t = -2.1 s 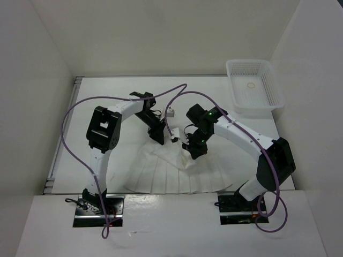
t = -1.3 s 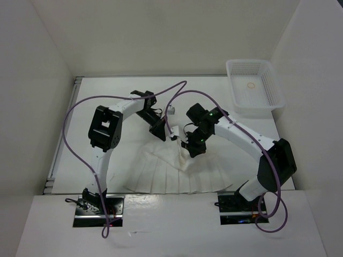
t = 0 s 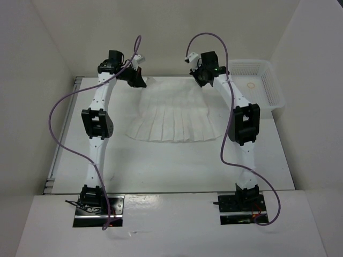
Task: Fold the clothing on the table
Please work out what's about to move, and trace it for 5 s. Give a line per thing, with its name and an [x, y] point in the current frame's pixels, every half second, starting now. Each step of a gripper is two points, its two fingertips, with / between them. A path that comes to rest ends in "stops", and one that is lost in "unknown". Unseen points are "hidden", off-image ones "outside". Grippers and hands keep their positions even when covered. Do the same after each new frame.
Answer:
white pleated skirt: [173, 112] [168, 115] [167, 127] [165, 128] [164, 129] stops
robot's left gripper: [146, 86]/[146, 86] [142, 88]/[142, 88] [139, 106]/[139, 106] [133, 100]/[133, 100] [129, 100]/[133, 104] [126, 96]/[133, 97] [125, 98]/[137, 99] [113, 97]/[128, 100] [110, 100]/[125, 103] [116, 94]/[129, 95] [118, 97]/[131, 96]
robot's right gripper: [199, 82]/[199, 82] [193, 86]/[193, 86] [193, 94]/[193, 94] [192, 94]/[192, 94] [199, 96]/[206, 91] [200, 86]/[210, 84] [193, 100]/[206, 100] [171, 124]/[175, 115] [158, 116]/[162, 107] [172, 92]/[183, 86] [192, 91]/[206, 87]

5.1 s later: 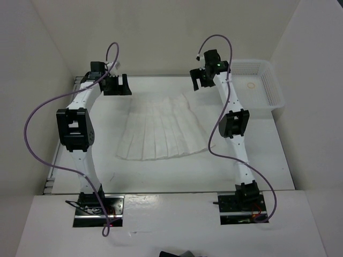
robot's left gripper: [118, 94]/[131, 94] [116, 102]/[130, 102] [117, 106]/[130, 106] [120, 106]/[129, 105] [123, 101]/[133, 101] [125, 106]/[133, 106] [126, 106]/[134, 106] [127, 102]/[135, 102] [129, 104]/[136, 104] [132, 104]/[137, 104] [133, 103]/[138, 103]
robot's right gripper: [194, 90]/[209, 86] [192, 86]/[210, 79] [199, 102]/[214, 98] [198, 95]/[212, 92] [195, 93]/[208, 89] [188, 95]/[201, 91] [188, 96]/[200, 93] [182, 100]/[194, 96] stops

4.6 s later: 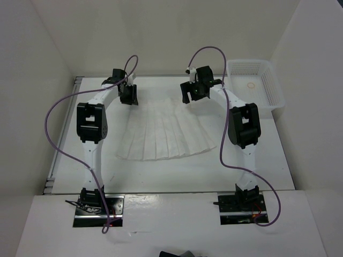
white pleated skirt: [163, 131] [163, 131] [164, 131] [164, 131] [164, 131] [164, 131] [164, 131] [164, 131] [167, 134] [169, 136] [172, 138]
robot's left gripper: [133, 104]/[138, 104] [134, 104]/[139, 104] [134, 105]/[140, 105] [131, 101]/[140, 101] [133, 101]/[140, 101] [133, 101]/[139, 101] [134, 101]/[138, 101] [137, 102]/[138, 102] [141, 104]/[142, 105] [141, 106]/[142, 106] [144, 107]/[145, 107]
robot's right gripper: [183, 102]/[195, 97] [183, 102]/[195, 98] [183, 102]/[195, 98] [183, 103]/[195, 98] [183, 103]/[195, 98] [183, 102]/[195, 98] [183, 102]/[195, 97] [186, 101]/[198, 97] [192, 99]/[205, 95] [197, 101]/[209, 97] [197, 102]/[208, 99]

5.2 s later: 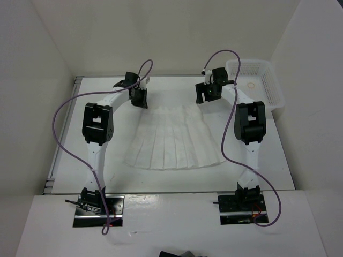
white pleated skirt: [173, 139] [173, 140] [174, 140] [174, 140] [174, 140] [173, 138] [173, 137] [172, 135] [171, 132] [170, 135] [167, 155]
robot's left gripper: [146, 108]/[147, 108] [147, 108]/[148, 108] [148, 108]/[148, 108] [148, 108]/[148, 108] [148, 108]/[148, 109] [148, 109]/[148, 109] [147, 108]/[148, 108] [143, 99]/[144, 99] [141, 97]/[142, 97] [137, 107]/[138, 107] [133, 139]/[133, 139]
robot's right gripper: [197, 102]/[208, 99] [197, 103]/[207, 100] [195, 107]/[205, 104] [193, 108]/[199, 106] [194, 108]/[199, 106] [197, 107]/[199, 106] [198, 106]/[198, 106] [198, 98]/[198, 98] [197, 97]/[197, 97] [197, 101]/[197, 101] [192, 139]/[192, 139]

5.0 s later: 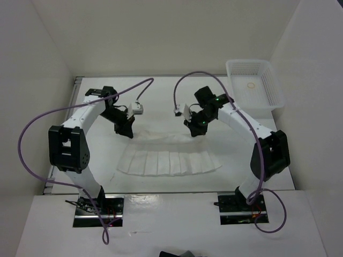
white pleated skirt: [168, 155] [156, 165] [156, 164] [156, 163] [156, 162] [156, 162] [156, 162] [156, 162] [157, 160] [161, 147] [166, 127]
robot's left gripper: [133, 136]/[133, 137] [130, 143]/[130, 145] [126, 144]/[126, 148] [125, 138]/[131, 148] [120, 136]/[131, 144] [117, 141]/[127, 148] [120, 148]/[123, 151] [123, 150]/[124, 151] [123, 150]/[124, 151] [126, 138]/[127, 138] [133, 122]/[134, 122]
robot's right gripper: [192, 136]/[192, 136] [195, 169]/[193, 160] [196, 150]/[199, 137] [190, 146]/[197, 134] [190, 146]/[199, 135] [188, 149]/[197, 137] [187, 150]/[195, 139] [188, 153]/[196, 142] [190, 149]/[191, 148] [193, 137]/[193, 137] [195, 109]/[195, 109]

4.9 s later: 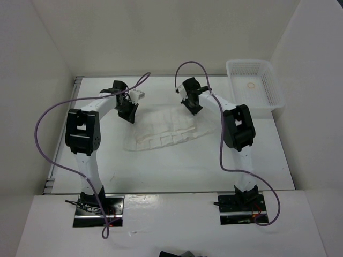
robot's left gripper: [132, 122]/[133, 122] [128, 119]/[134, 122] [119, 119]/[128, 122] [127, 120]/[133, 124] [125, 117]/[131, 120] [129, 119]/[135, 122] [135, 122]/[135, 122] [128, 129]/[128, 129] [128, 132]/[128, 132] stops
robot's right gripper: [196, 113]/[196, 113] [191, 112]/[202, 102] [200, 103]/[214, 94] [198, 116]/[211, 108] [197, 118]/[209, 109] [196, 118]/[208, 109] [198, 118]/[211, 110] [201, 124]/[214, 119] [199, 119]/[210, 114] [199, 116]/[209, 112] [196, 116]/[205, 113]

